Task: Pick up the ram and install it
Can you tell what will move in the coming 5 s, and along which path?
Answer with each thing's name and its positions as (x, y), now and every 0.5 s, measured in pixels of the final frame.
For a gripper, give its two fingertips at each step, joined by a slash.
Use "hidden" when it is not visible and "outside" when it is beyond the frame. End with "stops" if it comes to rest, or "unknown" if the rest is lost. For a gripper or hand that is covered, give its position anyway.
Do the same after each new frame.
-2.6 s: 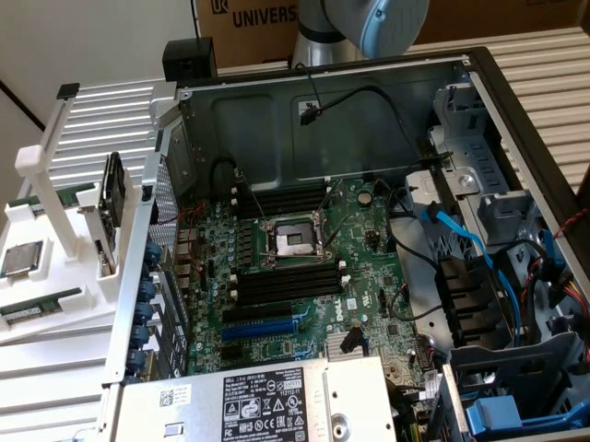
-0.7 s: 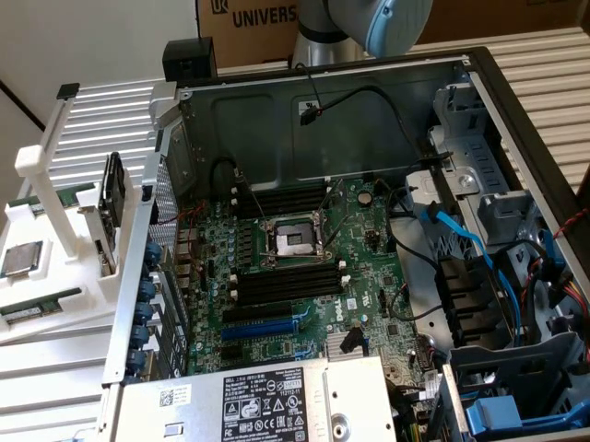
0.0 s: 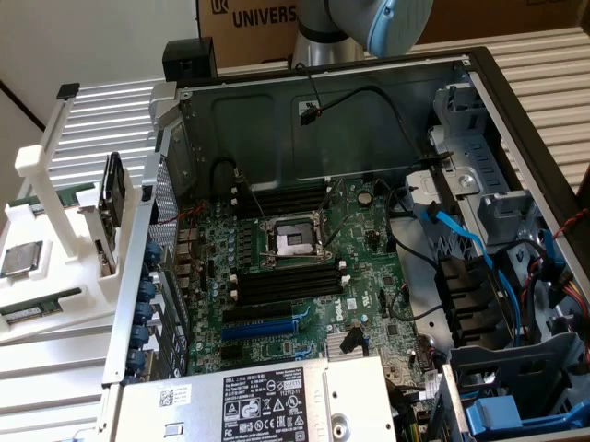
black gripper: outside outside (1, 259)/(6, 249) (6, 266)/(11, 255) (9, 273)/(15, 261) (13, 279)/(19, 267) stops

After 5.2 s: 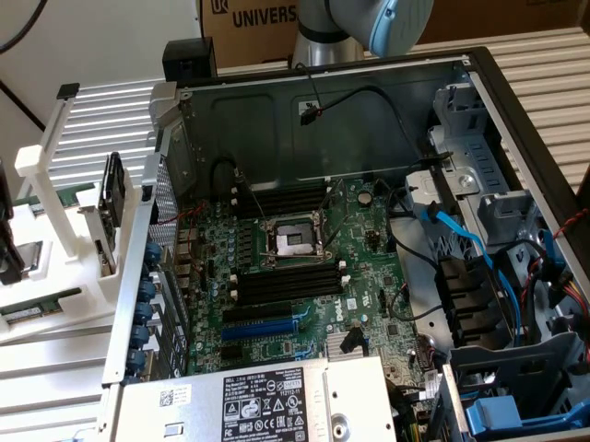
black gripper: (12, 283)/(21, 266) (12, 284)/(22, 266) (12, 285)/(22, 266) (13, 285)/(23, 267) (15, 285)/(24, 267) (18, 286)/(27, 267) (22, 288)/(31, 269) (28, 295)/(37, 277) (33, 302)/(41, 284) (36, 305)/(45, 288) (38, 306)/(46, 288)

